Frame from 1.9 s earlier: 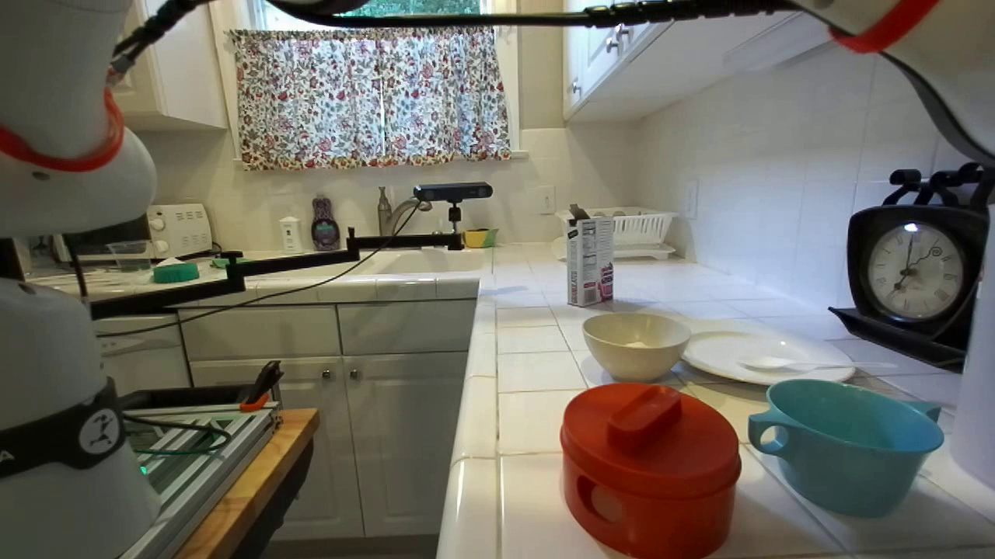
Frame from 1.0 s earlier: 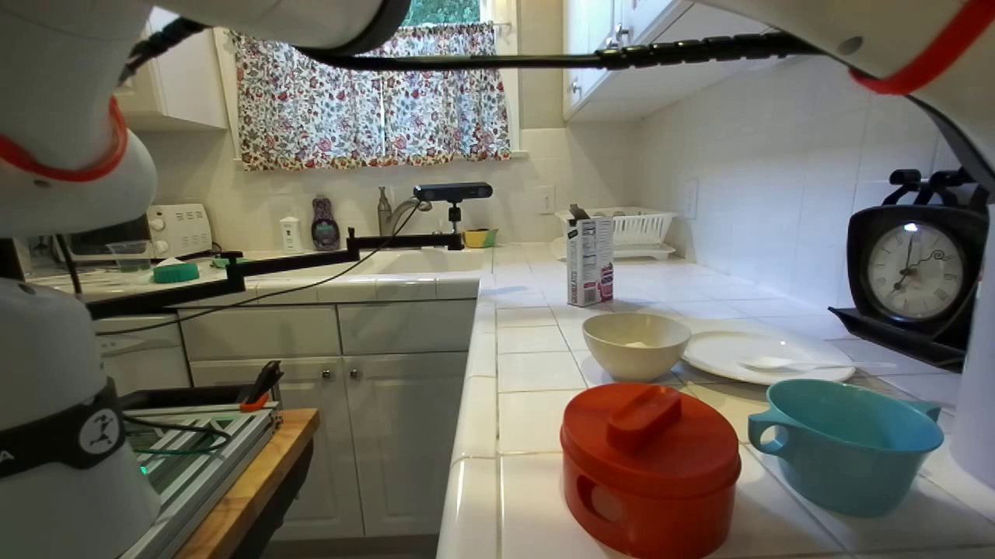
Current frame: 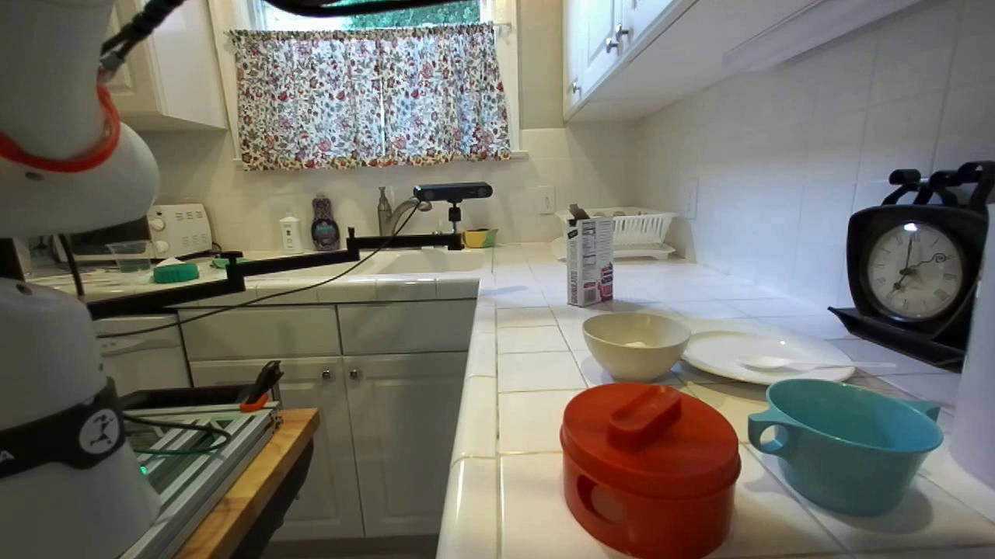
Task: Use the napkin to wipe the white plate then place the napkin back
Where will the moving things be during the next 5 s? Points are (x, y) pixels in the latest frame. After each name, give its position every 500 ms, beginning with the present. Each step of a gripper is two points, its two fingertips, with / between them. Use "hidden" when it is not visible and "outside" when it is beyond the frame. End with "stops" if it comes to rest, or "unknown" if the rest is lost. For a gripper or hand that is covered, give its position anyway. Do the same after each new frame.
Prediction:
white paper napkin: hidden hidden hidden (967, 214) (877, 201) (794, 209) (758, 223) (744, 241) (734, 270) (744, 295) (737, 313)
gripper: outside outside outside outside (941, 146)/(938, 146) (813, 170)/(812, 170) (782, 208)/(781, 207) (772, 227)/(771, 227) (754, 255)/(753, 254) (773, 286)/(772, 286) (763, 313)/(762, 313)

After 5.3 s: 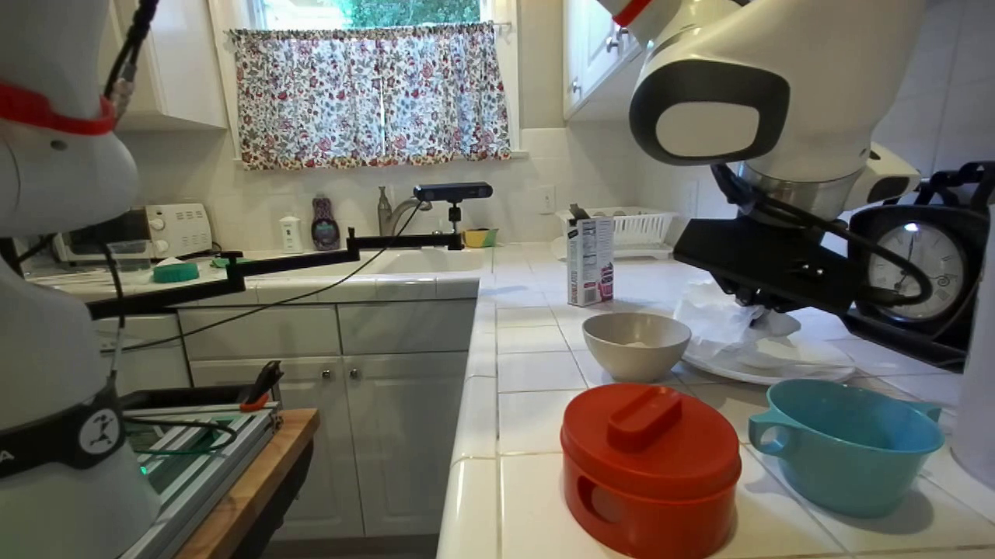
white paper napkin: (734, 323) (728, 324) (723, 325) (717, 331) (716, 332) (719, 333) (728, 335) (737, 336) (735, 340) (700, 334) (746, 340)
white plastic spoon: (802, 363) (802, 363) (802, 363) (802, 363) (804, 363) (807, 364) (812, 364) (816, 365) (818, 365) (818, 365) (827, 365)
gripper: (750, 324)/(750, 323) (729, 330)/(728, 330) (724, 330)/(723, 330) (733, 341)/(732, 340) (725, 349)/(725, 349) (744, 339)/(744, 339) (725, 343)/(725, 343) (738, 344)/(738, 344) (751, 344)/(750, 344) (693, 342)/(692, 342) (758, 347)/(757, 347)

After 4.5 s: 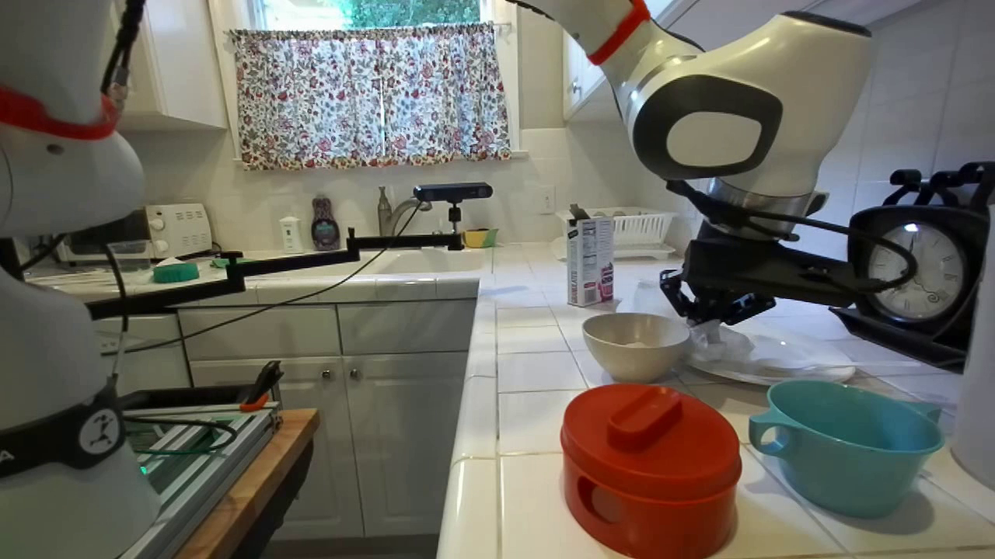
white paper napkin: (698, 334) (745, 340) (724, 334) (717, 334) (717, 334) (722, 333) (727, 332) (738, 311) (779, 267) (834, 272) (877, 324)
gripper: (696, 342)/(695, 342) (760, 346)/(759, 346) (733, 347)/(733, 347) (724, 344)/(723, 344) (723, 346)/(723, 346) (755, 336)/(755, 336) (732, 346)/(732, 346) (748, 307)/(747, 307) (800, 247)/(799, 247) (855, 235)/(854, 235) (958, 302)/(956, 302)

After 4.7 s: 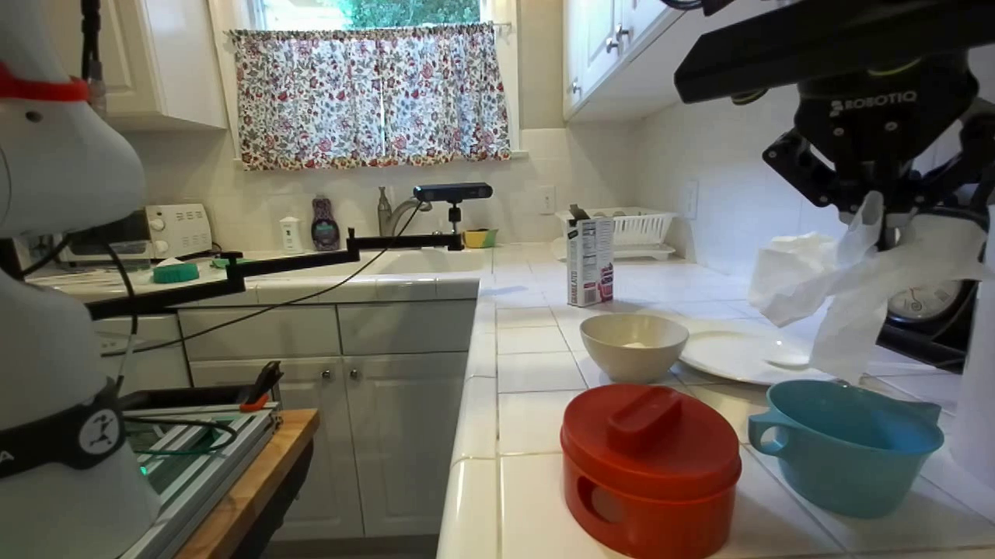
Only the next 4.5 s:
white paper napkin: (860, 286) (893, 358) (925, 431) (951, 491) (947, 502) (943, 512) (941, 519) (944, 517) stops
gripper: (883, 255)/(881, 255) outside outside outside outside outside outside outside/(975, 377) (986, 206)/(804, 205) (973, 208)/(796, 206)

